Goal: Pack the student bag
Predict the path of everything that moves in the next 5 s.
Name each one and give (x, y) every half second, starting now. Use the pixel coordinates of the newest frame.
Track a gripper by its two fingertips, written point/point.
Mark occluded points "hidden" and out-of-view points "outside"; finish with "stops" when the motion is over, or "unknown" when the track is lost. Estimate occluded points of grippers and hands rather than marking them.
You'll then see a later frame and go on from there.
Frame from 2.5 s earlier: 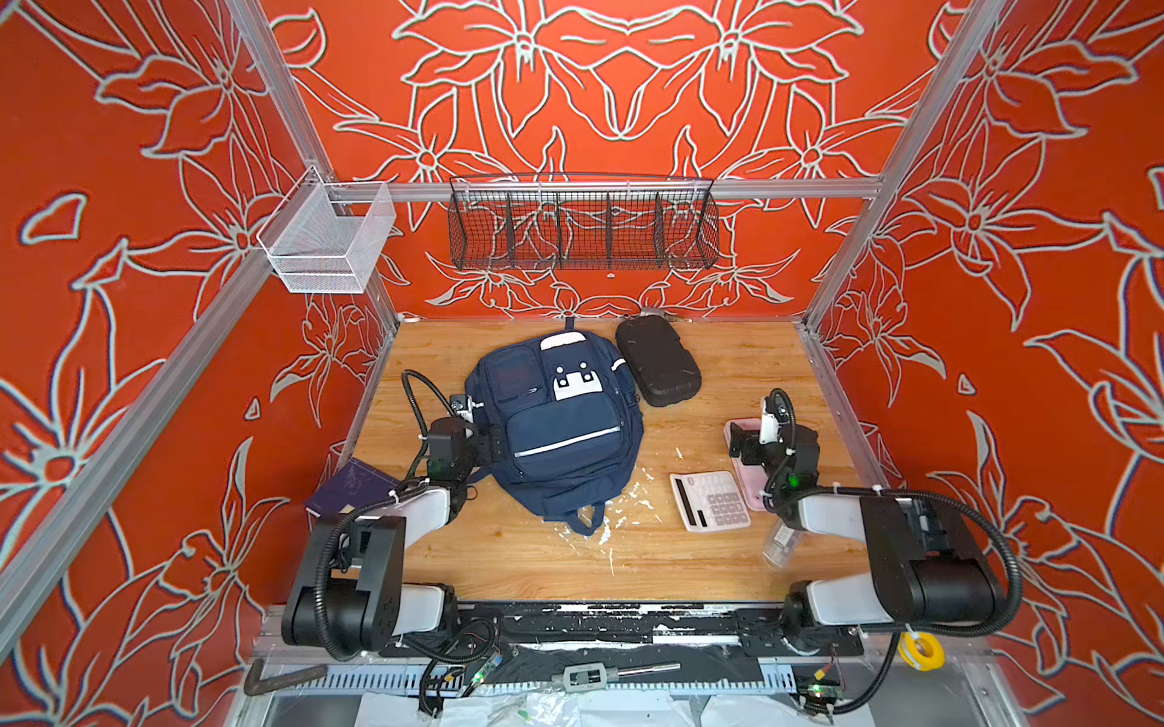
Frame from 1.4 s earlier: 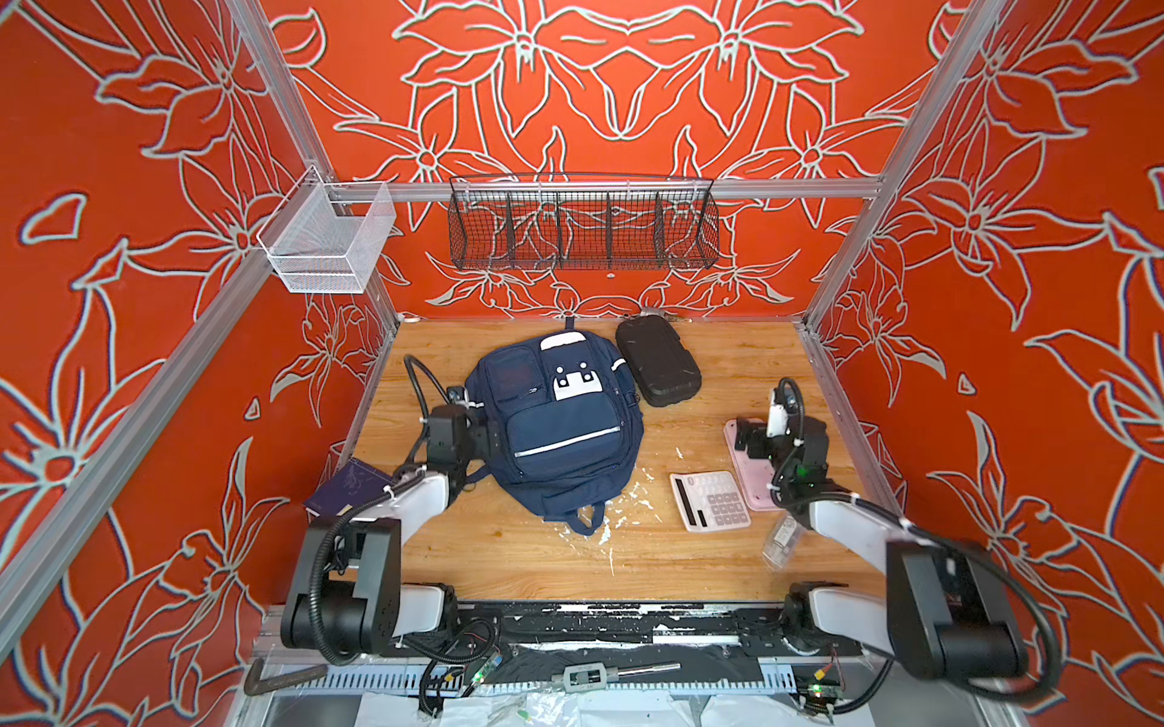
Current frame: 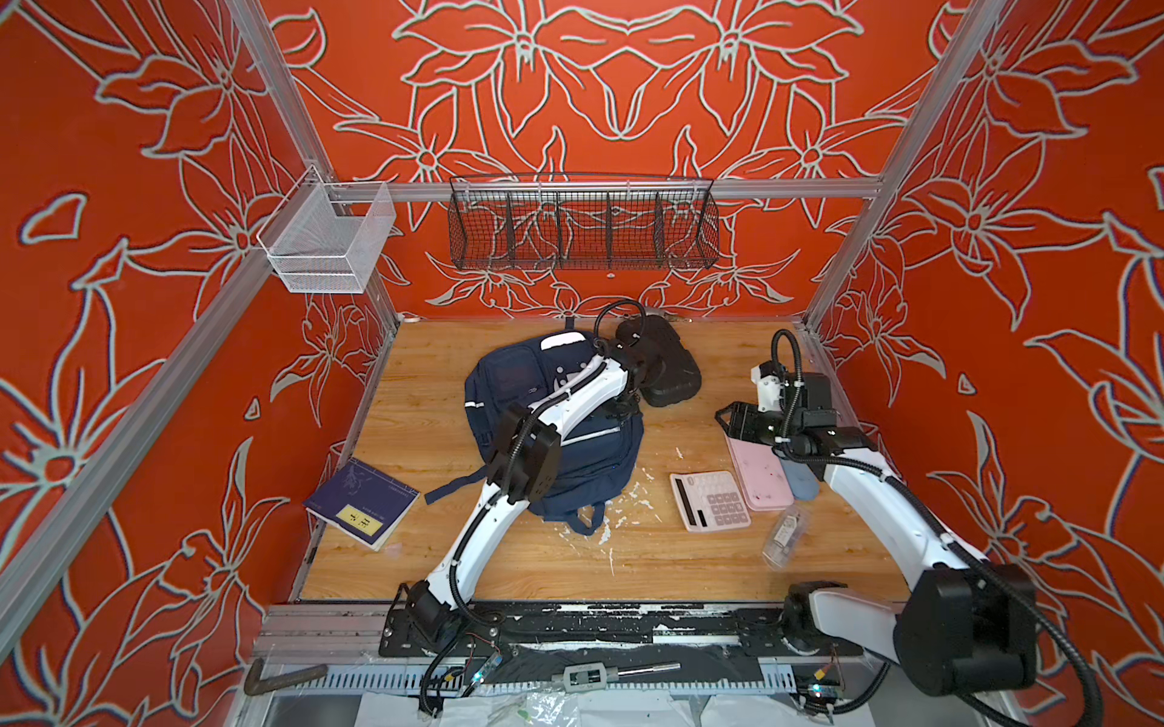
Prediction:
navy blue backpack: (555, 423) (551, 425) (551, 423) (571, 413) (580, 411) (580, 411) (580, 411) (577, 414) (577, 413) (570, 414) (557, 420)
left gripper: (629, 411)/(618, 416) (621, 404)/(610, 409) (604, 398)/(593, 403) (593, 387)/(580, 398) (597, 382)/(584, 393) (597, 382)/(584, 393) (597, 379)/(584, 390) (599, 375)/(587, 384) (600, 366)/(589, 375) (593, 370)/(582, 379) (582, 383)/(571, 393)
right gripper: (715, 414)/(727, 434) (686, 420)/(705, 444) (657, 427)/(684, 454) (638, 429)/(671, 453) (631, 454)/(662, 474) (628, 436)/(657, 462) (633, 429)/(654, 450) (637, 419)/(649, 434) (624, 429)/(633, 440) (617, 428)/(626, 439) (620, 413)/(629, 423)

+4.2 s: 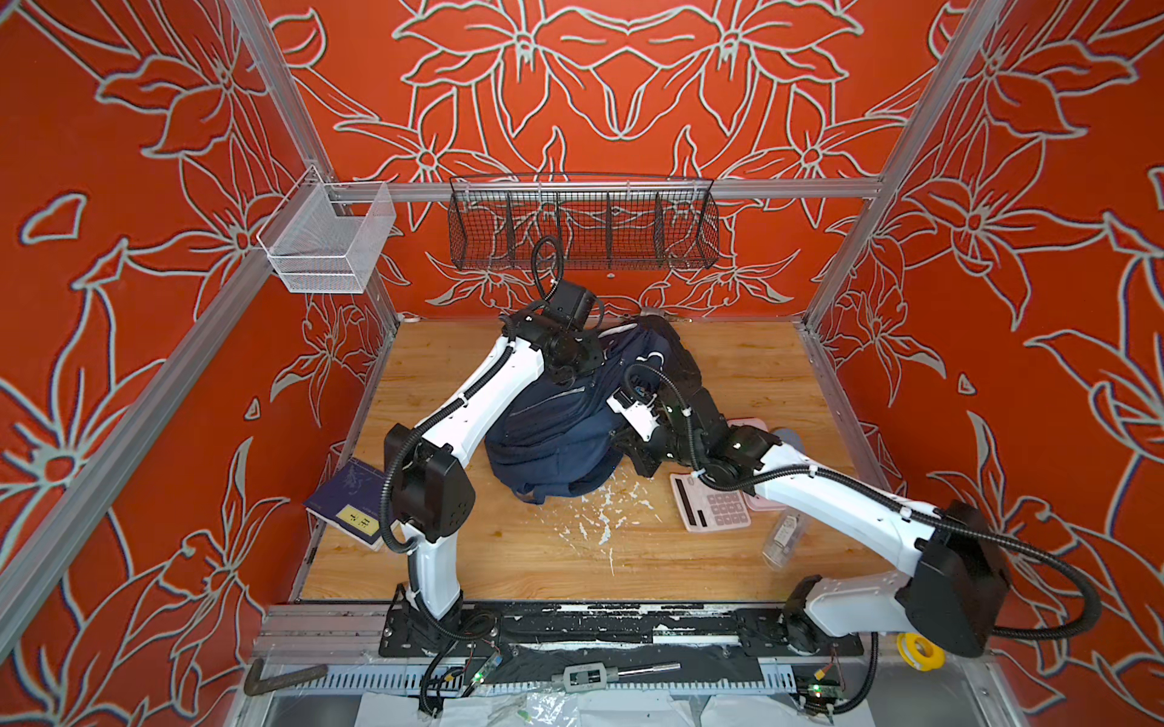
navy blue backpack: (578, 411) (565, 416) (555, 419) (553, 417) (550, 415) (555, 418) stops
left gripper: (600, 362)/(589, 371) (589, 375)/(578, 384) (581, 382)/(570, 391) (578, 378)/(567, 386) (575, 373)/(564, 381) (577, 386)/(567, 393) (584, 409)/(573, 416) (597, 449)/(586, 456) (592, 460)/(581, 467) (585, 442)/(574, 448) (579, 423)/(568, 429)
right gripper: (615, 438)/(624, 449) (618, 422)/(627, 433) (615, 419)/(624, 430) (603, 436)/(612, 448) (590, 453)/(599, 465) (604, 450)/(613, 462) (622, 444)/(631, 455) (629, 446)/(638, 457) (629, 446)/(638, 457) (626, 433)/(635, 444) (623, 420)/(632, 431)

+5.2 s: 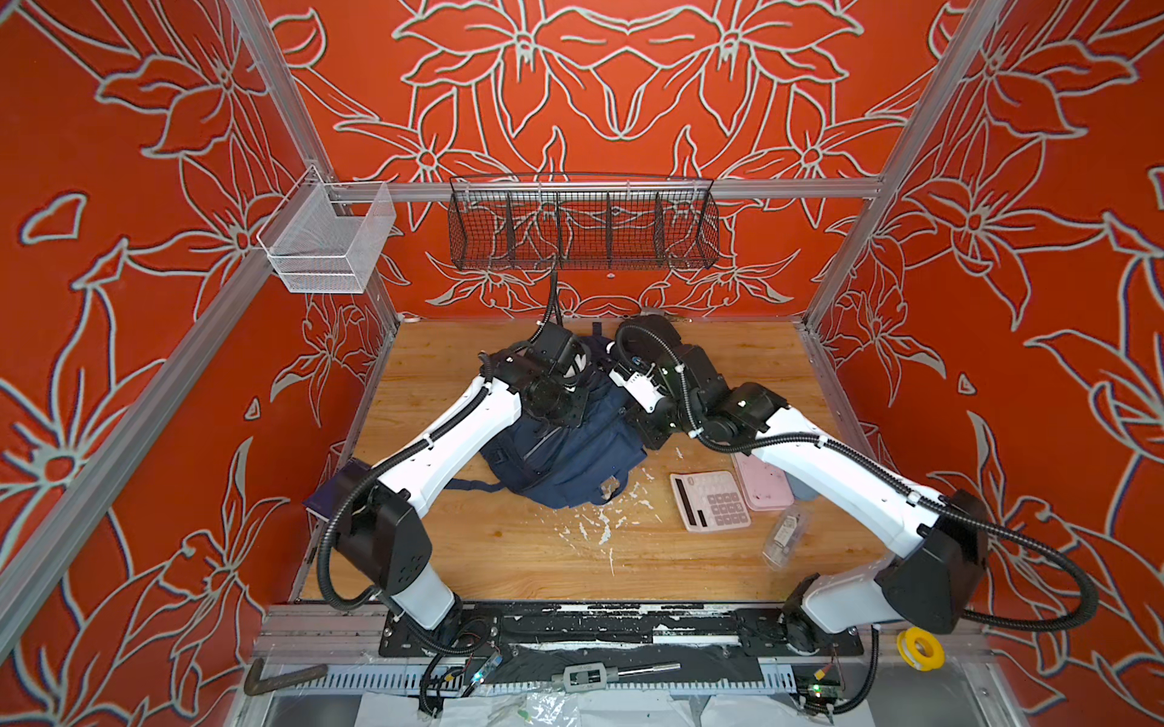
navy blue backpack: (558, 423) (549, 436) (549, 429) (546, 425) (540, 438) (549, 443) (542, 445) (553, 452) (555, 445) (551, 432) (549, 424)
left gripper: (577, 416)/(566, 422) (571, 420)/(560, 425) (569, 413)/(558, 418) (564, 409)/(553, 414) (567, 378)/(557, 387) (595, 373)/(584, 378) (615, 394)/(604, 400) (624, 399)/(613, 405) (597, 371)/(586, 378) (581, 356)/(570, 364) (571, 350)/(561, 359)
right gripper: (622, 414)/(631, 425) (617, 414)/(626, 425) (600, 420)/(609, 431) (597, 414)/(606, 425) (607, 420)/(617, 431) (611, 433)/(620, 443) (615, 438)/(624, 449) (616, 446)/(625, 457) (609, 460)/(618, 471) (593, 468)/(601, 478) (585, 472)/(593, 481)

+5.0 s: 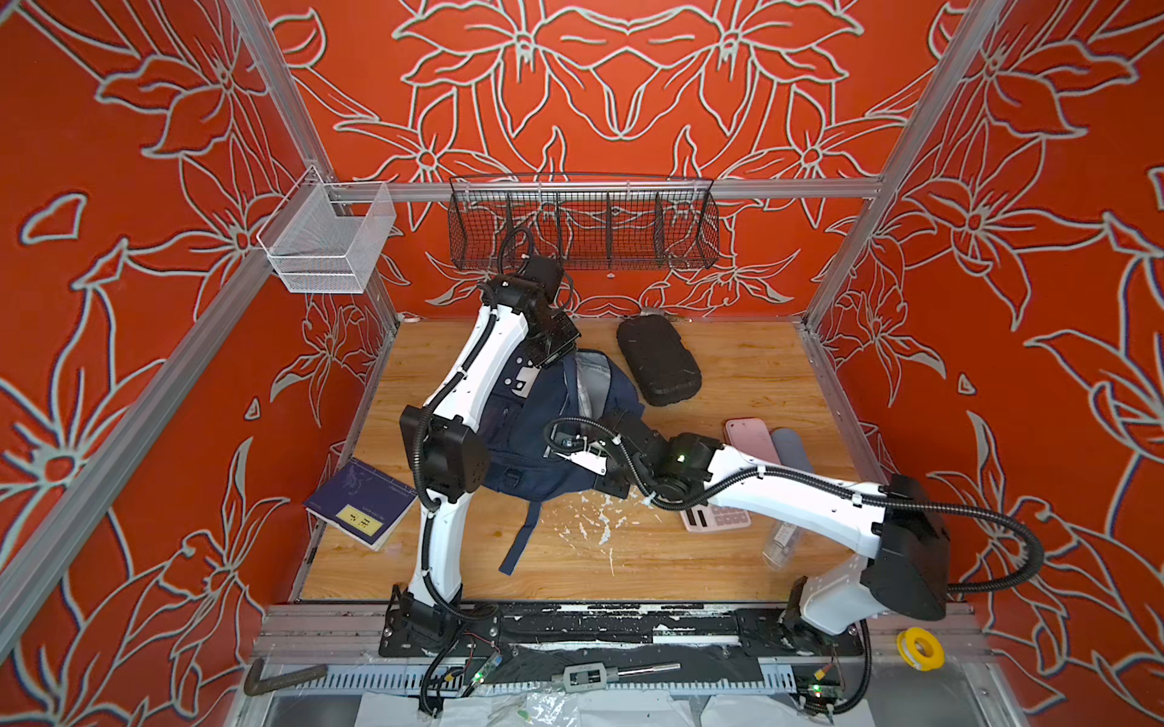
navy blue backpack: (549, 423) (551, 430) (554, 434) (563, 438) (560, 431) (552, 417) (541, 415) (528, 443) stops
left gripper: (571, 347)/(560, 356) (575, 387)/(565, 394) (593, 421)/(583, 427) (617, 434)/(606, 439) (610, 411)/(599, 416) (572, 384)/(561, 389) (568, 382)/(557, 389) (603, 358)/(594, 369) (638, 370)/(627, 377) stops
right gripper: (584, 473)/(591, 482) (607, 459)/(615, 470) (623, 451)/(632, 462) (630, 454)/(640, 465) (629, 443)/(638, 453) (602, 447)/(611, 458) (599, 440)/(608, 451) (607, 450)/(616, 461) (607, 456)/(617, 467) (603, 459)/(612, 470) (598, 462)/(608, 473)

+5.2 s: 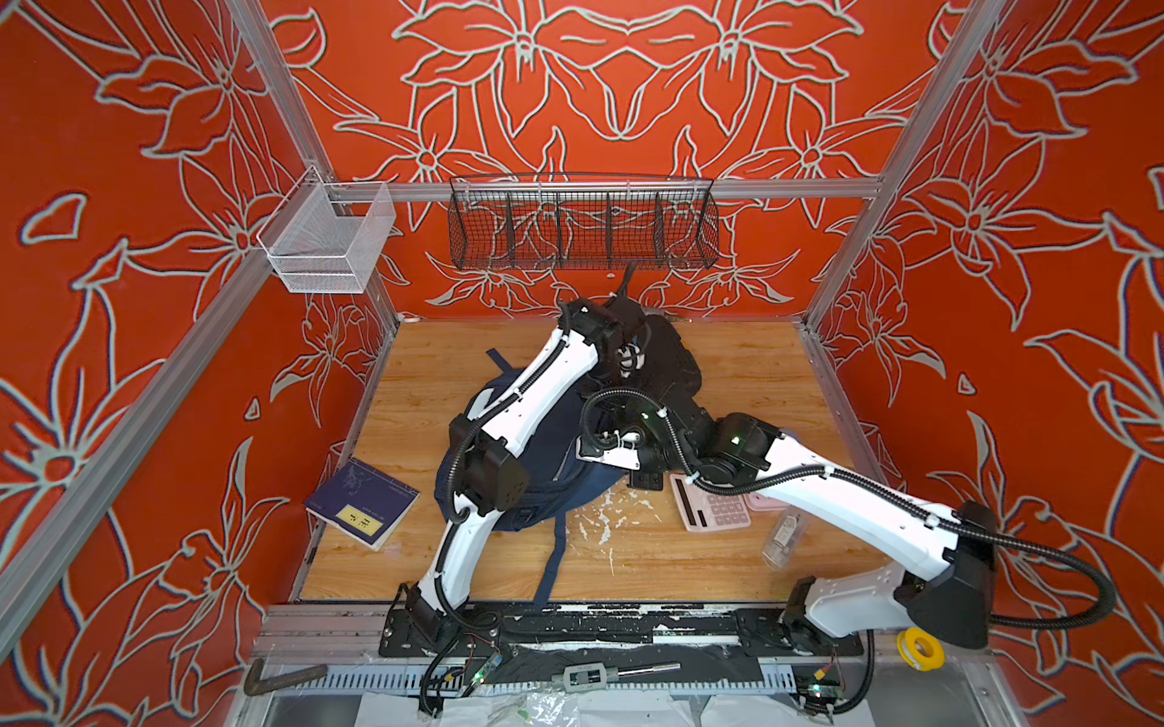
navy blue backpack: (533, 443) (536, 446) (535, 447) (533, 449) (532, 449) (548, 426) (566, 405) (581, 389) (584, 398) (572, 424) (555, 440)
left gripper: (629, 373)/(618, 378) (605, 373)/(594, 378) (611, 384)/(600, 389) (617, 395)/(606, 401) (612, 405)/(601, 410) (604, 369)/(593, 378) (605, 339)/(595, 350) (610, 321)/(601, 332) (604, 330)/(594, 341) (587, 364)/(577, 376) (557, 395)/(546, 413)
right gripper: (597, 463)/(606, 474) (591, 466)/(600, 477) (601, 468)/(610, 479) (610, 470)/(619, 481) (613, 471)/(622, 482) (602, 469)/(611, 480) (590, 474)/(600, 486) (578, 480)/(588, 495) (571, 483)/(585, 499) (602, 463)/(623, 485) (607, 424)/(625, 449)

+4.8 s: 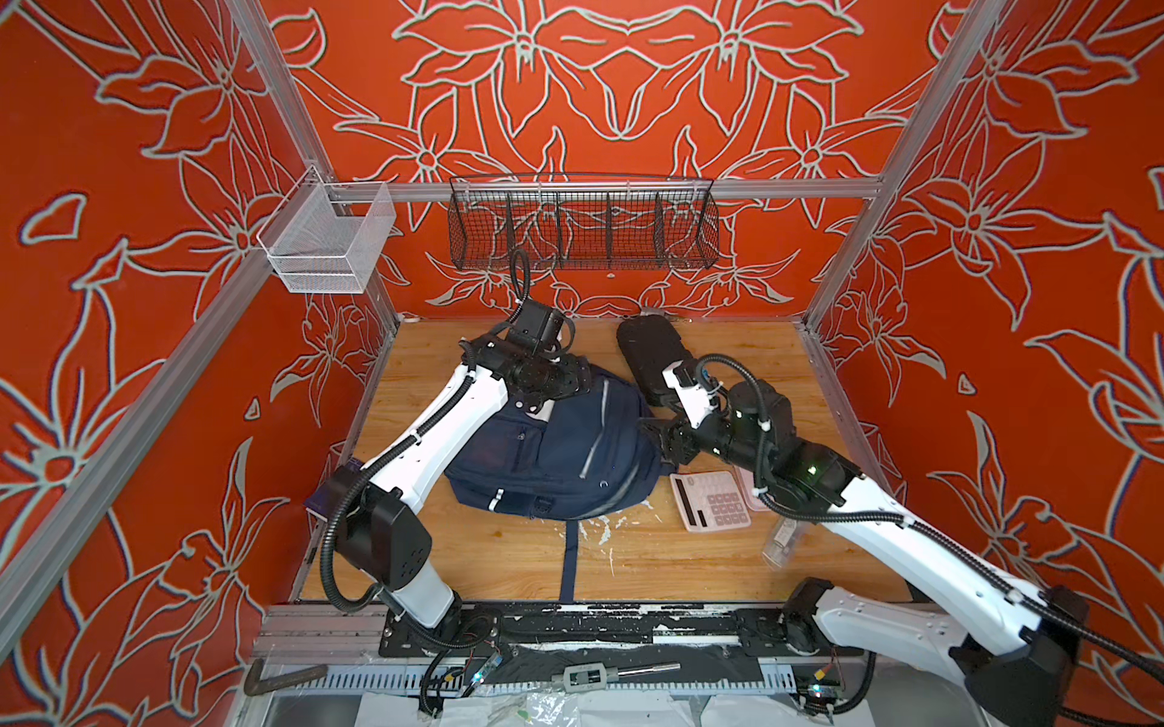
dark blue book with yellow label: (362, 502) (362, 502) (362, 502) (362, 502) (363, 500) (368, 492) (377, 482) (394, 489) (413, 499) (418, 509) (418, 513)
left gripper: (589, 376)/(580, 391) (493, 434)/(478, 457) (424, 476)/(407, 505) (399, 489)/(384, 519) (383, 492)/(371, 518) (385, 492)/(374, 509) (390, 485)/(381, 501) (393, 450)/(380, 477) (396, 408)/(379, 449) (409, 423)/(388, 462) (409, 458)/(390, 493)
right gripper: (642, 422)/(658, 451) (537, 427)/(558, 445) (483, 441)/(507, 452) (498, 456)/(521, 467) (502, 454)/(523, 464) (506, 448)/(526, 457) (507, 446)/(527, 455) (505, 444)/(525, 453) (501, 442)/(522, 451) (498, 457)/(520, 466) (493, 476)/(514, 486)

